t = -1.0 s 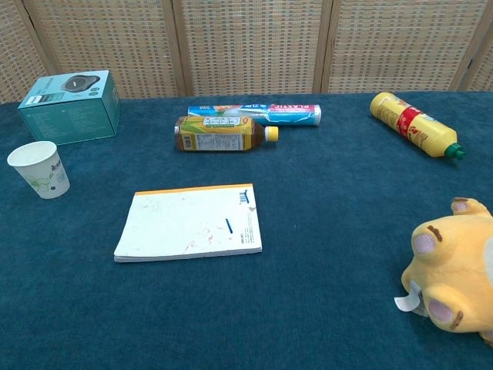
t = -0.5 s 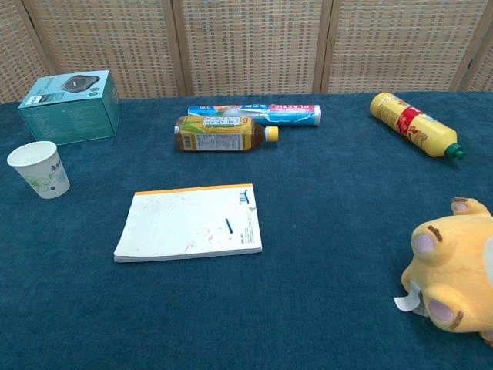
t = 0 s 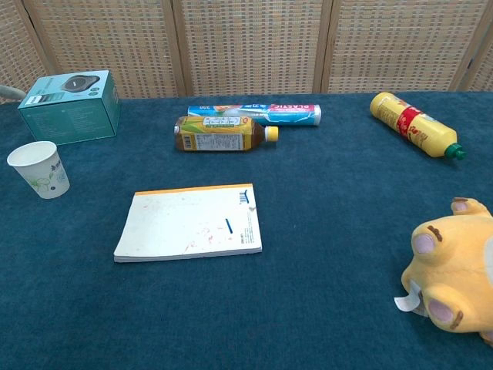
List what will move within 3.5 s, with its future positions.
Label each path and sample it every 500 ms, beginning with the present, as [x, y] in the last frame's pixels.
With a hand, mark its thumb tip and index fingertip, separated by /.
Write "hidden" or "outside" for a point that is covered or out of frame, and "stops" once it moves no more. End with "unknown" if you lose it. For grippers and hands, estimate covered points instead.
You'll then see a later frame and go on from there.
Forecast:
white paper cup: [40, 170] [40, 170] [36, 171] [39, 151] [106, 218] [165, 249] [190, 254] [188, 253]
left robot hand: [0, 153]/[25, 96] [23, 179]/[59, 122] [43, 177]/[56, 153] [40, 159]/[59, 133] [100, 235]/[136, 201] [161, 271]/[197, 238] [185, 280]/[235, 238] [178, 281]/[251, 223]

